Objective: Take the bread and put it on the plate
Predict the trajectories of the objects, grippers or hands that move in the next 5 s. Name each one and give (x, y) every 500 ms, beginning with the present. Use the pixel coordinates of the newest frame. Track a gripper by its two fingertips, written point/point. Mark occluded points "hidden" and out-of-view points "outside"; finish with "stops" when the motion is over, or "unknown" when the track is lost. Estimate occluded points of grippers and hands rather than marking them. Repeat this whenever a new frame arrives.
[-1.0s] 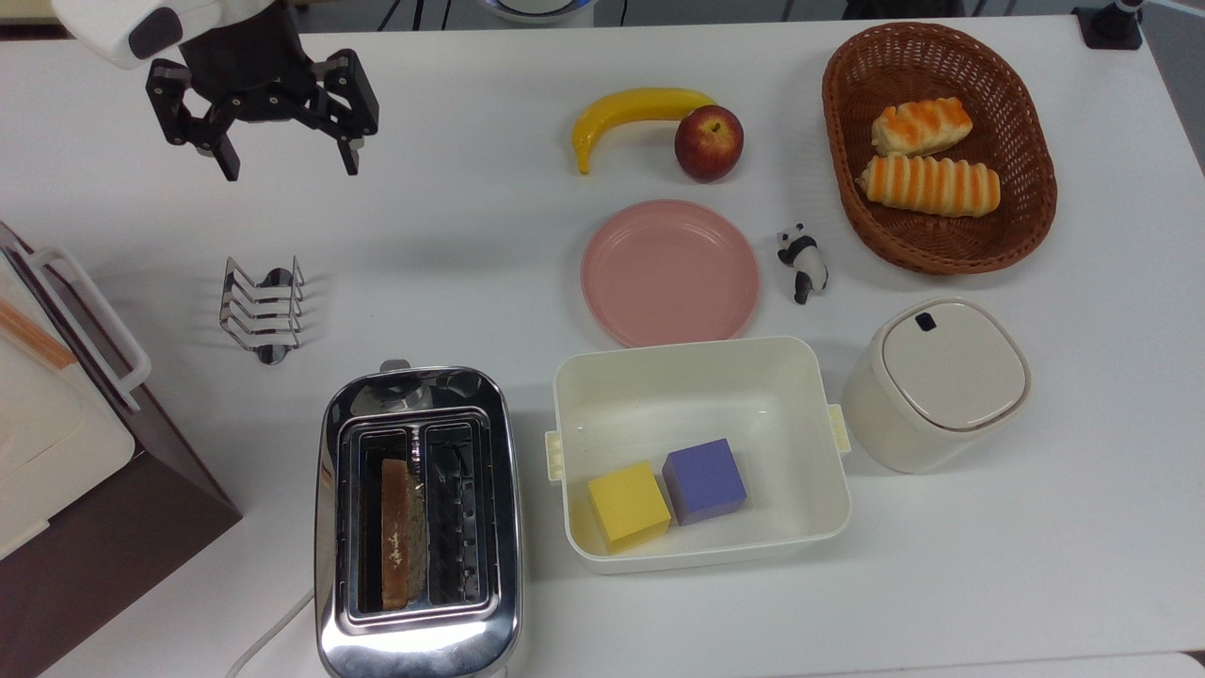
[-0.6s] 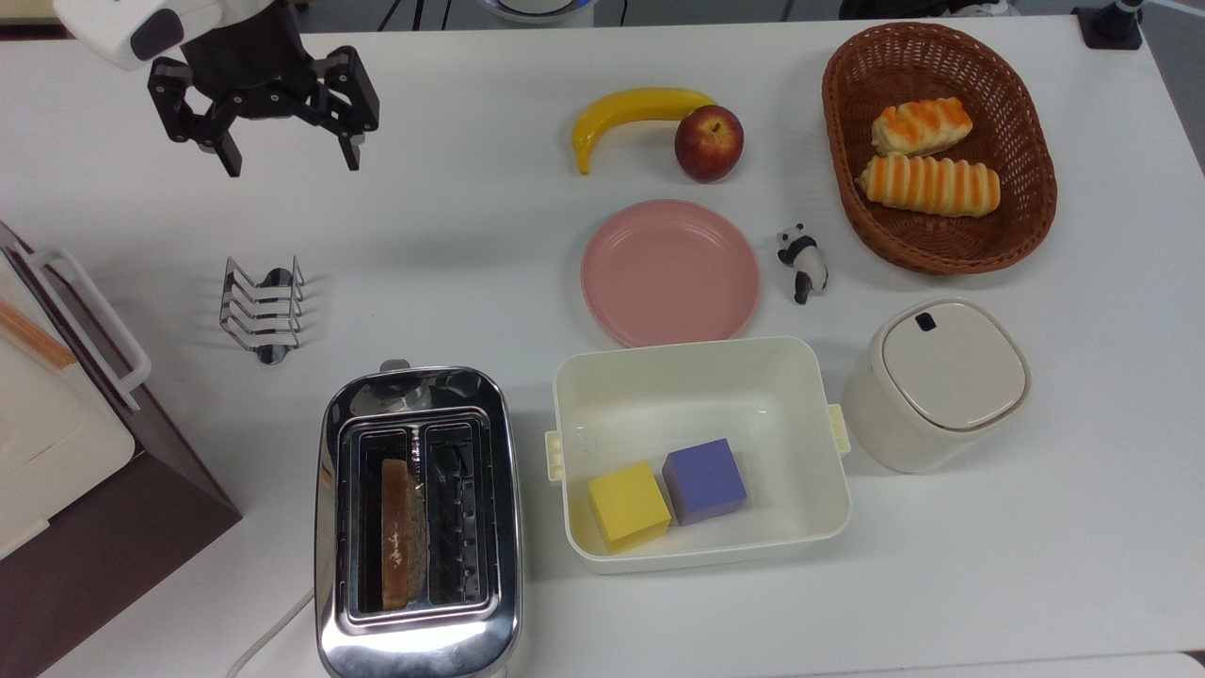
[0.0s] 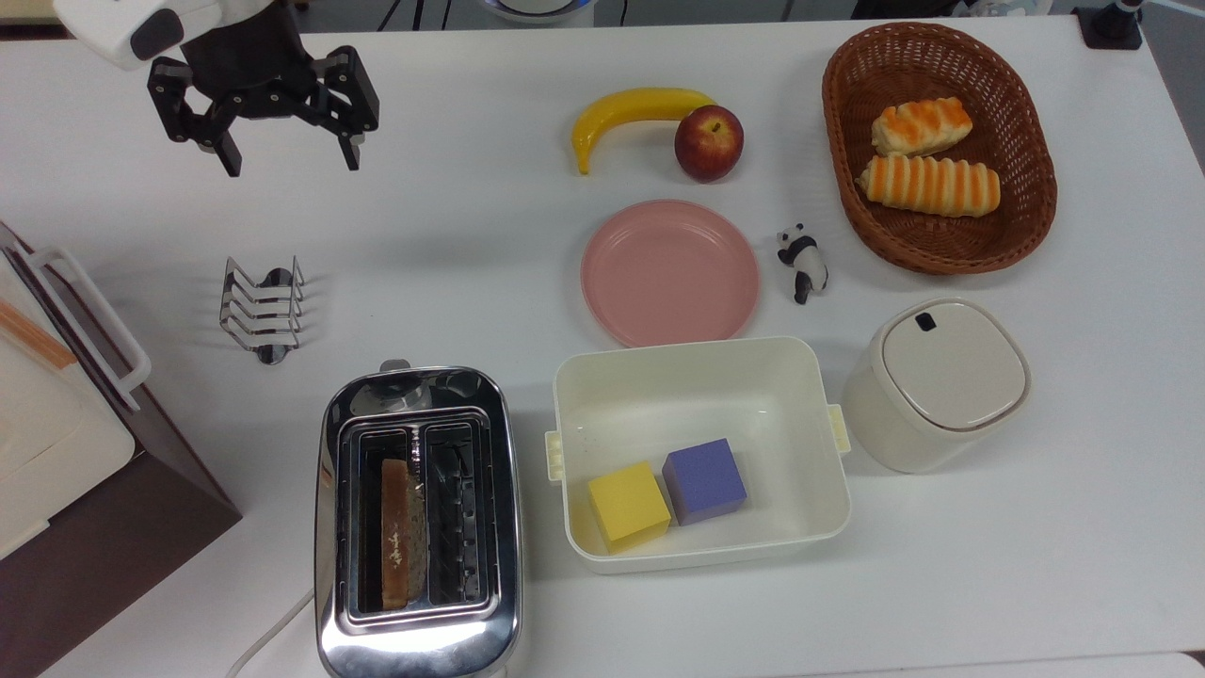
gripper: (241, 169)/(350, 163) (241, 169)/(350, 163) (241, 169)/(350, 163) (240, 171)/(349, 165) (246, 217)/(361, 214) (295, 315)/(405, 325) (300, 385)/(408, 398) (311, 442)/(419, 457) (362, 474)/(466, 483) (384, 495)/(419, 499) (387, 496)/(400, 498)

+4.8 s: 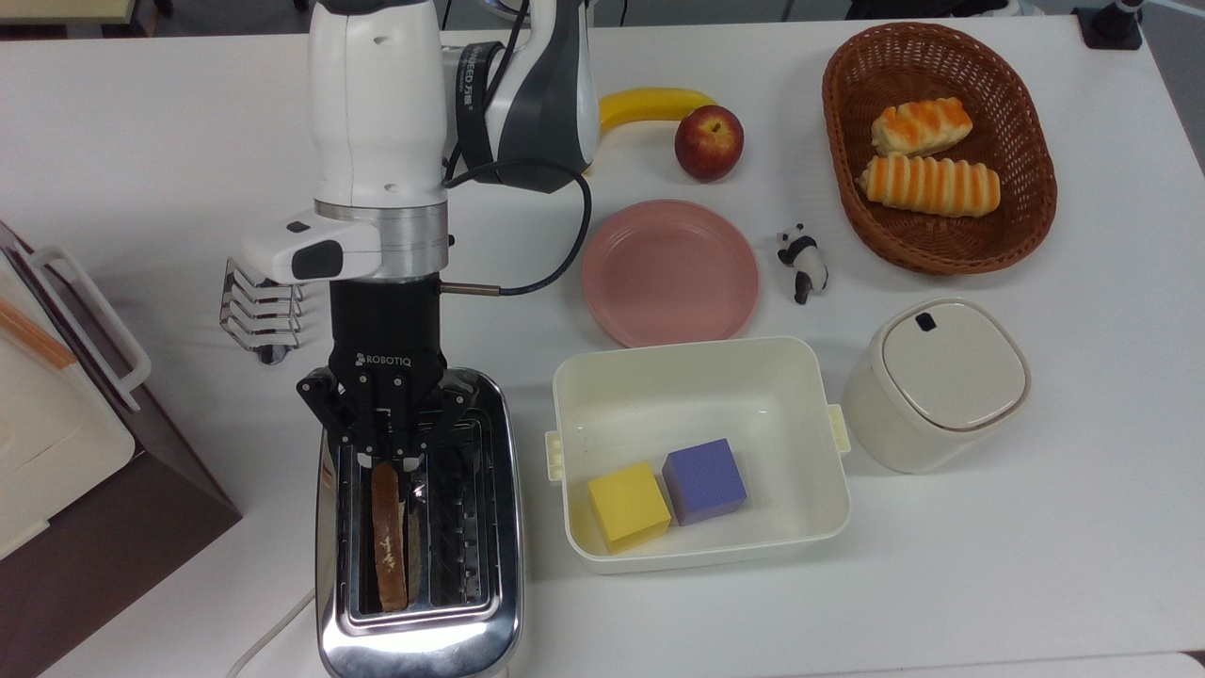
slice of brown bread: (401, 525) (370, 521) (318, 500) (273, 444) (362, 306) (451, 233) (541, 221) (583, 245) (613, 257) (634, 273) (660, 285)
gripper: (387, 496)/(402, 498) (366, 489)/(380, 490) (317, 463)/(331, 465) (254, 375)/(268, 376) (335, 257)/(348, 257) (419, 183)/(431, 181) (525, 188)/(536, 185) (569, 222)/(579, 219) (603, 227)/(613, 224) (620, 235)/(644, 226) (607, 238)/(691, 207)

